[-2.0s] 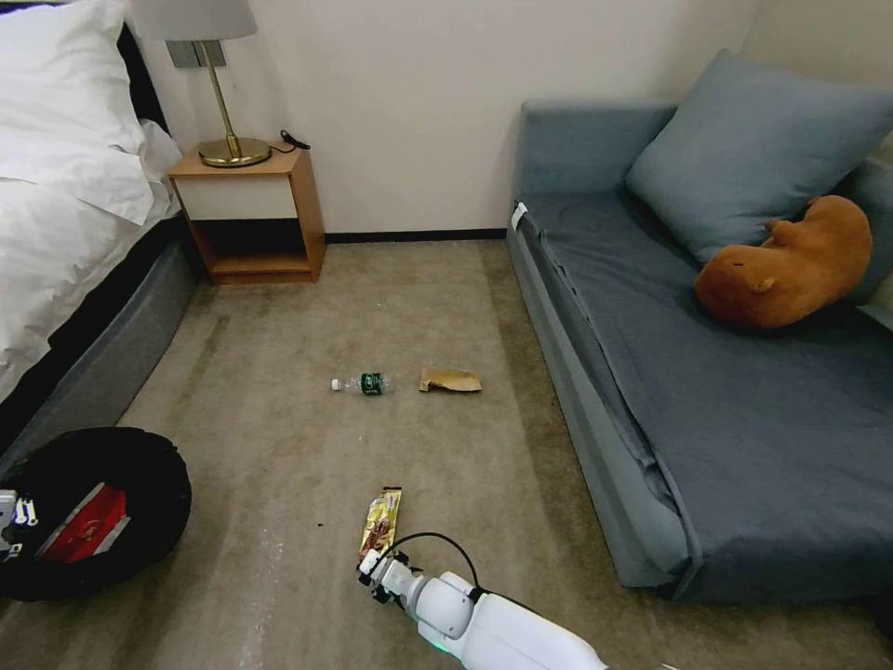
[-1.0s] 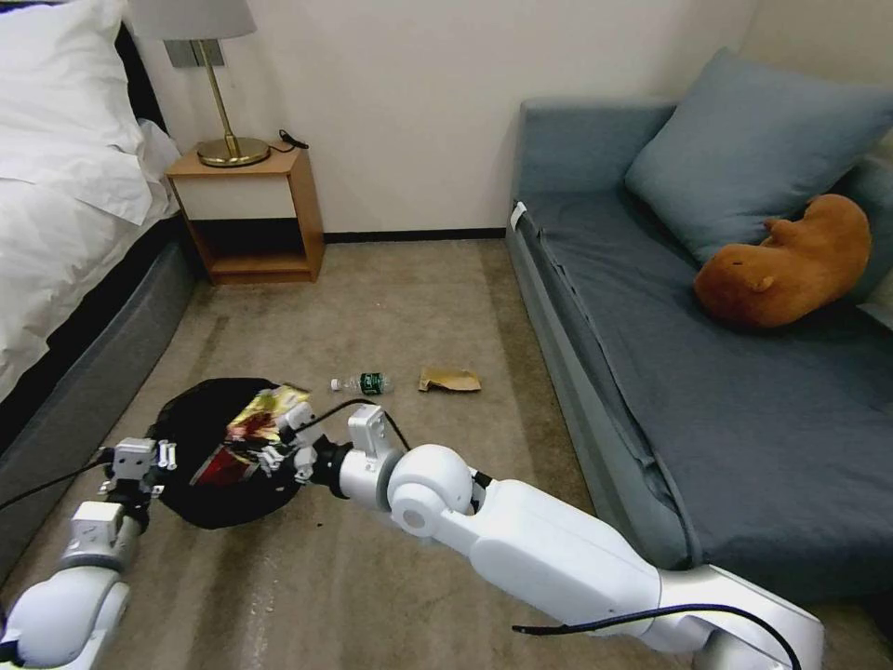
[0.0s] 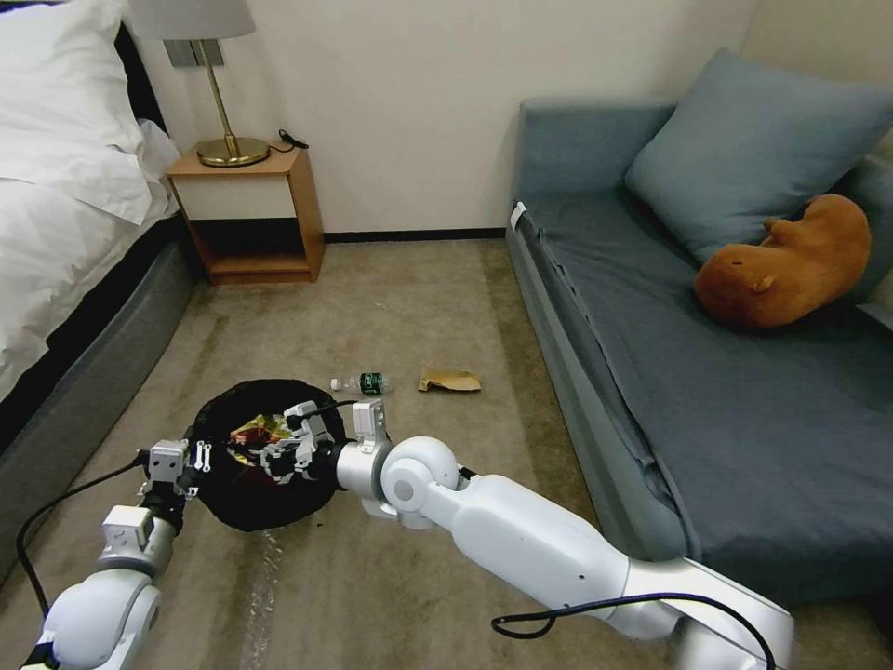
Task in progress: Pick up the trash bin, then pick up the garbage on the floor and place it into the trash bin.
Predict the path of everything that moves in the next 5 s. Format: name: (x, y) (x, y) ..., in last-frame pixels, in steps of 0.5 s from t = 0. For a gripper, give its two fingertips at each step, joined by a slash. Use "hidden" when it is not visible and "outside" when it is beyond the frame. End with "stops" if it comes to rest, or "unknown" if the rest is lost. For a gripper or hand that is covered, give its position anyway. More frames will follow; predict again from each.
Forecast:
trash bin with black liner: (265, 455) (260, 458) (216, 448) (187, 434) (174, 423) (172, 423) (175, 424) (173, 428) stops
gold snack wrapper: (258, 438) (258, 480) (219, 480) (194, 467) (180, 456) (177, 454) (181, 456) (178, 460) stops
brown paper bag: (449, 380) (449, 380) (449, 380) (449, 380) (449, 380) (449, 380) (449, 380) (450, 386) (450, 395) (449, 406) (449, 421)
plastic bottle with green label: (363, 384) (363, 384) (363, 384) (363, 384) (363, 384) (363, 384) (363, 384) (363, 390) (361, 399) (357, 410) (354, 427)
robot's left gripper: (205, 421)/(209, 422) (200, 424)/(204, 425) (153, 420)/(157, 420) (101, 412)/(106, 412) (103, 395)/(107, 395) (100, 394)/(104, 394) (104, 396)/(108, 396) (105, 399)/(110, 399) (94, 404)/(98, 404) stops
robot's right gripper: (244, 451)/(243, 451) (271, 447)/(258, 452) (330, 416)/(291, 433) (425, 393)/(382, 408) (458, 390)/(415, 400) (457, 392)/(413, 402) (455, 395)/(412, 405) (453, 394)/(411, 405) stops

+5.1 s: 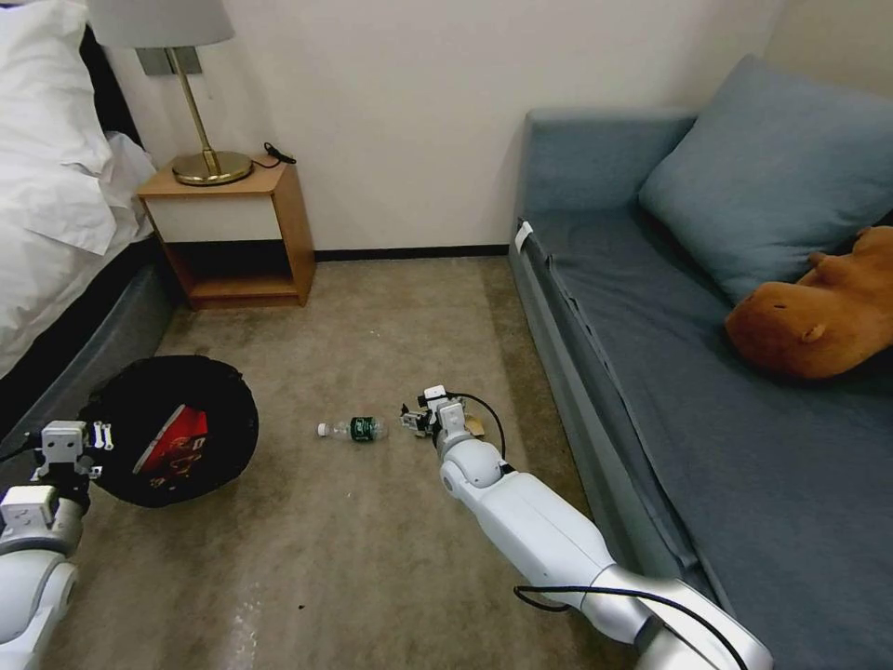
trash bin with black liner: (170, 430) (172, 430) (172, 435) (167, 442) (160, 449) (156, 455) (163, 458) (169, 460) (175, 456) stops
gold snack wrapper: (177, 463) (180, 463) (179, 468) (173, 476) (167, 482) (163, 486) (170, 490) (174, 492) (180, 487) stops
brown paper bag: (449, 424) (448, 441) (448, 462) (448, 484) (449, 493) (449, 493) (449, 493) (449, 493) (449, 492) (450, 489) (447, 470)
plastic bottle with green label: (353, 430) (352, 445) (347, 467) (343, 490) (340, 500) stops
robot's left gripper: (99, 402)/(104, 402) (102, 403)/(106, 403) (101, 408)/(105, 408) (95, 416)/(99, 416) (88, 422)/(93, 422) (85, 428)/(89, 428) (91, 431)/(95, 431) (99, 433)/(103, 433) (106, 428)/(110, 428) stops
robot's right gripper: (447, 394)/(405, 407) (446, 394)/(403, 407) (440, 393)/(398, 409) (432, 393)/(393, 416) (422, 401)/(390, 434) (423, 404)/(399, 443) (429, 443)/(407, 483) (449, 449)/(427, 487) (454, 460)/(436, 492) (448, 474)/(441, 487) (442, 469)/(442, 469)

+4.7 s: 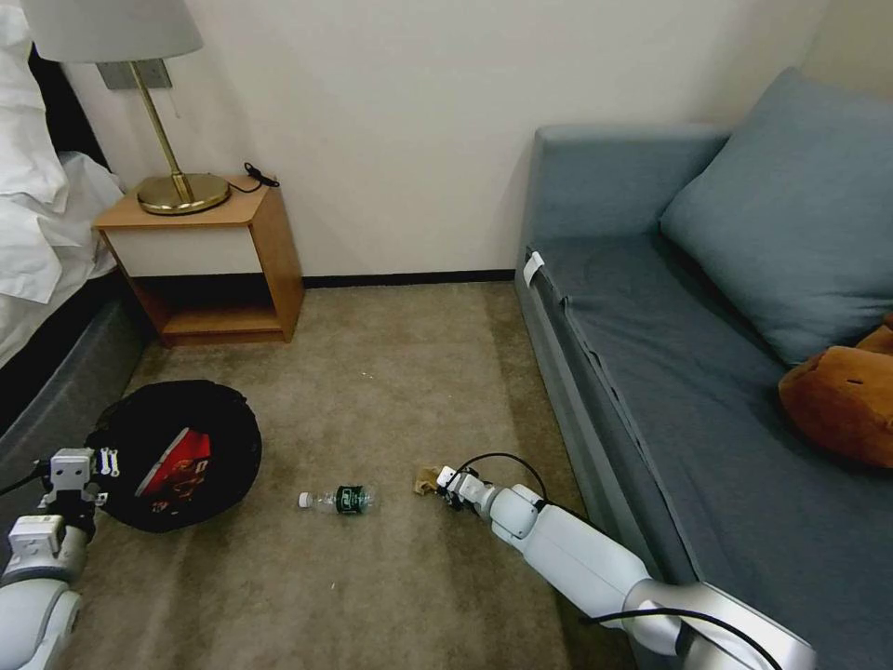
trash bin with black liner: (176, 455) (176, 456) (194, 453) (213, 449) (232, 445) (233, 448) (172, 459) (150, 463) (149, 465) (156, 460) (159, 458)
gold snack wrapper: (180, 486) (180, 487) (195, 488) (210, 488) (225, 489) (216, 486) (154, 502) (135, 508) (135, 510) (142, 506) (145, 503)
brown paper bag: (451, 487) (445, 458) (375, 448) (306, 437) (236, 427) (240, 456) (169, 475) (149, 479) (149, 480) (156, 475) (159, 473)
robot's left gripper: (105, 428)/(109, 428) (106, 428)/(110, 429) (138, 418)/(142, 419) (168, 411)/(172, 411) (171, 414)/(175, 414) (171, 417)/(174, 417) (99, 431)/(103, 431) (75, 435)/(79, 435) (75, 437)/(79, 437) (80, 432)/(84, 432) (85, 429)/(90, 429)
robot's right gripper: (446, 479)/(443, 483) (436, 451)/(436, 451) (350, 398)/(349, 398) (260, 399)/(260, 399) (233, 418)/(233, 418) (244, 414)/(224, 431) (323, 400)/(286, 436) (351, 438)/(323, 480) (347, 467)/(324, 512) (375, 476)/(359, 521) (376, 478)/(361, 524)

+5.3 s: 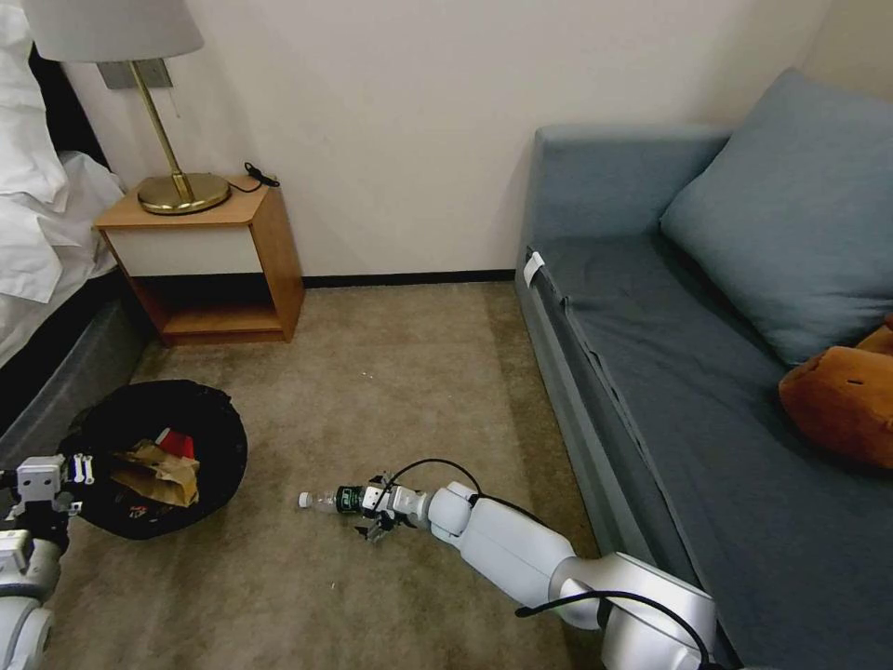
trash bin with black liner: (156, 459) (156, 459) (155, 459) (152, 456) (159, 449) (172, 446) (192, 438) (197, 431) (198, 431) (187, 433) (177, 435)
gold snack wrapper: (142, 504) (142, 504) (142, 504) (139, 502) (146, 495) (162, 491) (190, 485) (198, 484) (198, 483) hidden hidden
brown paper bag: (158, 475) (158, 475) (157, 475) (153, 473) (160, 466) (175, 463) (200, 456) (205, 453) (201, 457) stops
plastic bottle with green label: (340, 500) (340, 501) (340, 499) (331, 471) (309, 400) (284, 356) (197, 370) (197, 399) (219, 410) (237, 418) (232, 419)
robot's left gripper: (81, 432)/(86, 432) (79, 432)/(84, 432) (79, 433)/(84, 433) (73, 432)/(78, 432) (85, 423)/(90, 423) (98, 422)/(102, 422) (122, 414)/(126, 413) (129, 410)/(133, 410) (130, 407)/(134, 407) (116, 422)/(120, 421) (87, 438)/(90, 436)
robot's right gripper: (374, 482)/(360, 528) (371, 487)/(359, 524) (366, 500)/(362, 513) (357, 479)/(355, 484) (340, 403)/(337, 409) (306, 366)/(301, 371) (234, 409)/(226, 412) (227, 427)/(220, 430) (250, 433)/(216, 454) (272, 405)/(219, 437) (324, 373)/(275, 400)

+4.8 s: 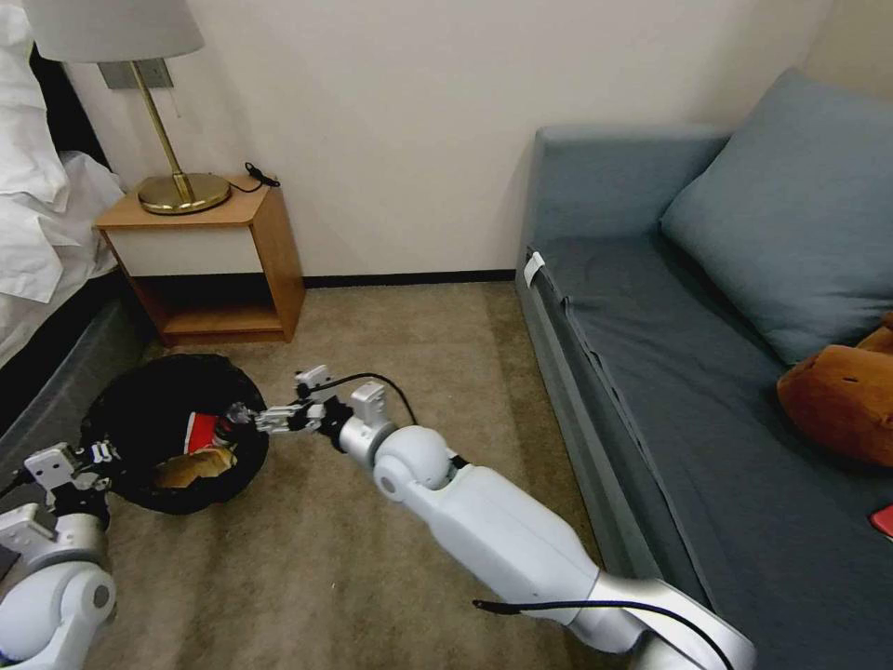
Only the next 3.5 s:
trash bin with black liner: (174, 434) (181, 436) (184, 439) (176, 451) (172, 458) stops
brown paper bag: (193, 466) (204, 454) (214, 444) hidden hidden hidden hidden hidden
plastic bottle with green label: (234, 423) (228, 412) (222, 405) (214, 413) stops
robot's left gripper: (93, 430)/(97, 428) (97, 438)/(99, 435) (113, 450)/(115, 447) (96, 467)/(114, 449) (54, 502)/(103, 459) outside/(82, 437) (105, 401)/(178, 400) (140, 396)/(208, 397)
robot's right gripper: (306, 374)/(255, 402) (339, 376)/(292, 403) (340, 389)/(293, 416) (333, 394)/(285, 421) (333, 398)/(284, 424) (364, 379)/(315, 396) (420, 378)/(373, 383) (434, 375)/(388, 378)

